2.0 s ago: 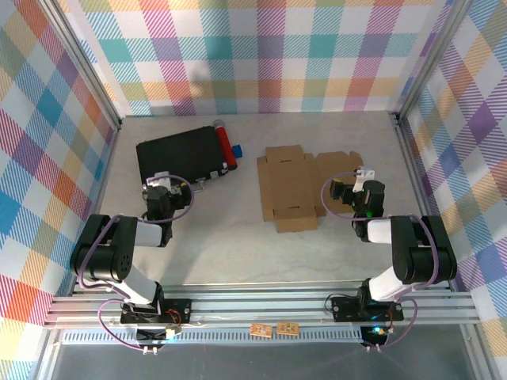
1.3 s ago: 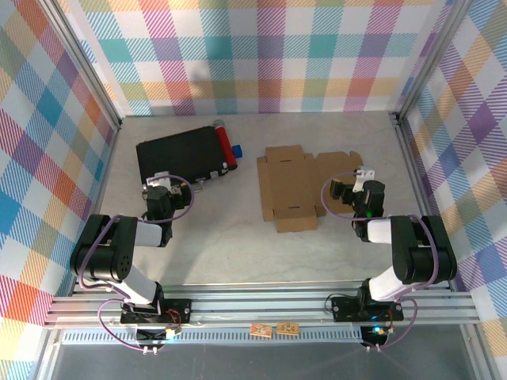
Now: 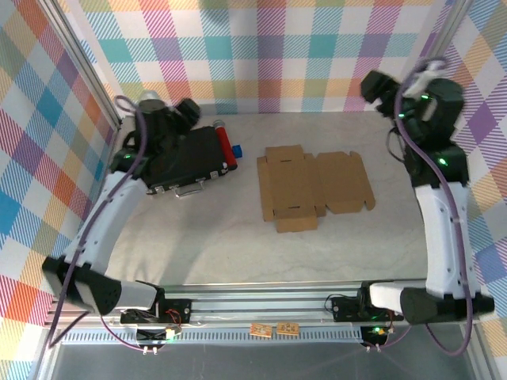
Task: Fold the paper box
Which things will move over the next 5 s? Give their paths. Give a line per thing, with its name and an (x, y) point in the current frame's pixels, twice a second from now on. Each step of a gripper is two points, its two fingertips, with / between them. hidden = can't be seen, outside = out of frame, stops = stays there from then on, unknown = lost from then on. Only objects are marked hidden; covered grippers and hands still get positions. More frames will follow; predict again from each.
brown cardboard box: (310, 186) (310, 186) (309, 187) (308, 187) (306, 189) (304, 191) (303, 193) (303, 191) (301, 188) (299, 184) (309, 177)
robot's left gripper: (177, 124)/(194, 108) (253, 217)/(266, 207) (267, 204)/(276, 197) (266, 214)/(274, 210) (260, 219)/(268, 215) (258, 221)/(266, 218) (258, 221)/(266, 218) (255, 220)/(264, 217) (254, 221)/(263, 218) (248, 206)/(263, 199) (254, 194)/(266, 181)
robot's right gripper: (368, 76)/(392, 89) (302, 187)/(310, 192) (317, 202)/(329, 213) (347, 190)/(357, 204) (337, 186)/(348, 199) (303, 219)/(315, 229) (300, 223)/(307, 229) (299, 219)/(302, 222) (299, 217)/(301, 219) (305, 212)/(305, 212) (310, 196)/(310, 196)

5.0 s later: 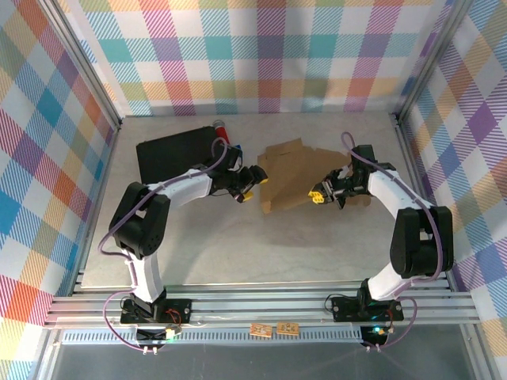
brown cardboard box: (309, 177) (302, 173) (295, 170) (288, 166) (271, 179) (266, 185) (266, 187) (267, 189) (265, 190) (270, 181) (281, 169)
robot's left gripper: (253, 194)/(266, 181) (262, 189)/(270, 176) (265, 173)/(265, 173) (247, 134)/(247, 134) (231, 145)/(231, 145) (266, 146)/(266, 146) (270, 152)/(270, 152) (269, 152)/(269, 152) (262, 143)/(262, 143) (257, 133)/(257, 133) (251, 131)/(251, 131)
robot's right gripper: (310, 196)/(310, 196) (311, 193)/(311, 193) (313, 188)/(316, 194) (327, 160)/(333, 173) (327, 156)/(335, 168) (321, 161)/(324, 176) (302, 160)/(299, 180) (298, 166)/(294, 184) (291, 151)/(286, 173) (281, 142)/(275, 171) (283, 146)/(272, 176)

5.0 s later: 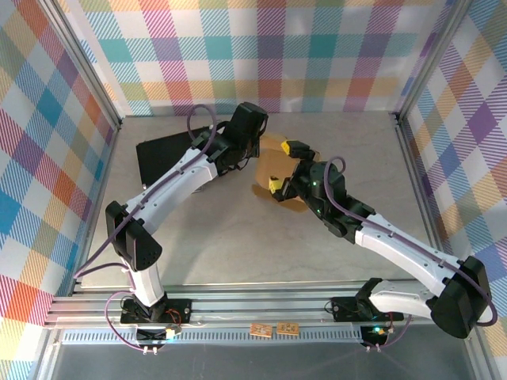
brown cardboard box: (281, 169) (282, 171) (283, 173) (285, 178) (290, 182) (291, 184) (292, 185) (296, 175) (278, 216) stops
robot's left gripper: (251, 131)/(251, 131) (251, 135)/(251, 135) (249, 138)/(249, 138) (251, 152)/(250, 136) (247, 158)/(246, 137) (232, 178)/(234, 152) (249, 170)/(248, 159) (245, 170)/(245, 170) (243, 170)/(243, 170) (241, 174)/(241, 174) (240, 173)/(240, 173)
robot's right gripper: (284, 145)/(273, 175) (296, 140)/(285, 162) (307, 152)/(304, 157) (311, 159)/(311, 159) (322, 161)/(322, 161) (329, 162)/(329, 162) (328, 164)/(328, 164) (329, 161)/(323, 176) (300, 161)/(298, 180) (281, 162)/(283, 180) (276, 165)/(278, 177)

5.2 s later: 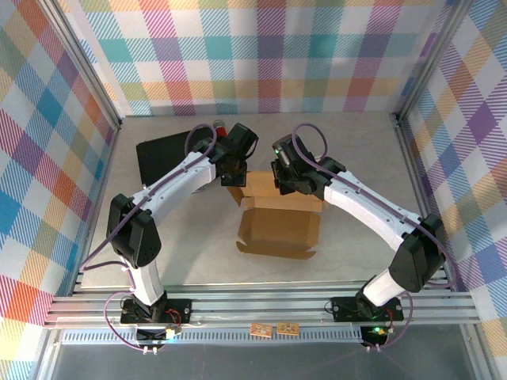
brown cardboard box: (277, 211) (292, 203) (295, 196) (294, 196) (296, 200) (299, 200) (300, 197) (300, 200) stops
robot's left gripper: (239, 174)/(239, 174) (235, 181)/(235, 157) (243, 167)/(246, 149) (253, 169)/(257, 152) (249, 175)/(255, 157) (258, 176)/(265, 159) (268, 178)/(275, 162) (271, 176)/(276, 164) (262, 183)/(270, 160) (253, 175)/(260, 158) (254, 170)/(259, 158)
robot's right gripper: (276, 168)/(277, 175) (290, 164)/(290, 164) (292, 159)/(292, 159) (292, 157)/(292, 157) (296, 159)/(296, 159) (299, 162)/(299, 162) (299, 162)/(299, 162) (300, 161)/(300, 161) (302, 161)/(302, 161) (309, 159)/(309, 159) (309, 162)/(309, 162)

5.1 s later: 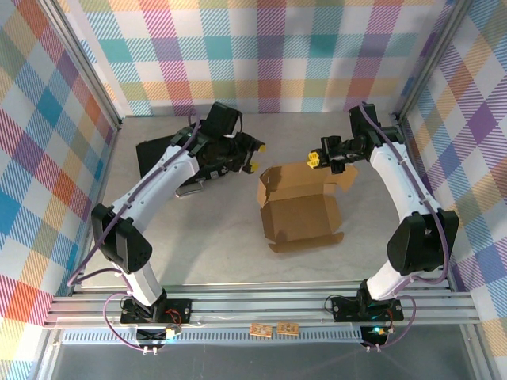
brown cardboard box: (303, 203) (302, 202) (301, 199) (301, 205) (296, 203) (293, 203) (295, 203) (297, 203) (285, 205) (273, 203) (273, 201)
robot's left gripper: (258, 164)/(263, 152) (270, 170)/(275, 158) (277, 168)/(279, 165) (246, 169)/(256, 154) (227, 194)/(240, 182) (232, 188)/(238, 185) (238, 198)/(249, 202) (244, 193)/(258, 199) (233, 186)/(234, 186) (233, 192)/(245, 192) (217, 188)/(222, 189)
robot's right gripper: (309, 162)/(309, 162) (310, 162)/(310, 162) (309, 160)/(309, 160) (304, 162)/(304, 162) (292, 159)/(292, 159) (290, 163)/(290, 163) (289, 162)/(289, 162) (289, 162)/(289, 162) (281, 165)/(281, 165) (269, 163)/(269, 163) (270, 160)/(270, 160)

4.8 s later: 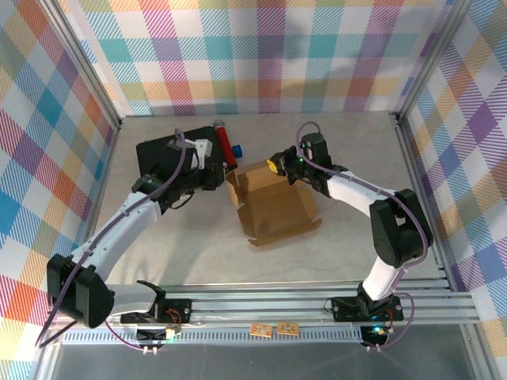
brown cardboard box: (273, 201) (274, 202) (279, 203) (280, 203) (284, 208) (279, 202) (279, 201) (278, 201) (278, 199) stops
robot's left gripper: (216, 174)/(223, 174) (223, 191)/(228, 193) (235, 194)/(241, 197) (236, 195)/(243, 198) (243, 197)/(250, 199) (238, 191)/(244, 192) (234, 192)/(241, 193) (239, 188)/(239, 188) (236, 186)/(240, 186) (238, 181)/(239, 181) (236, 181)/(237, 181)

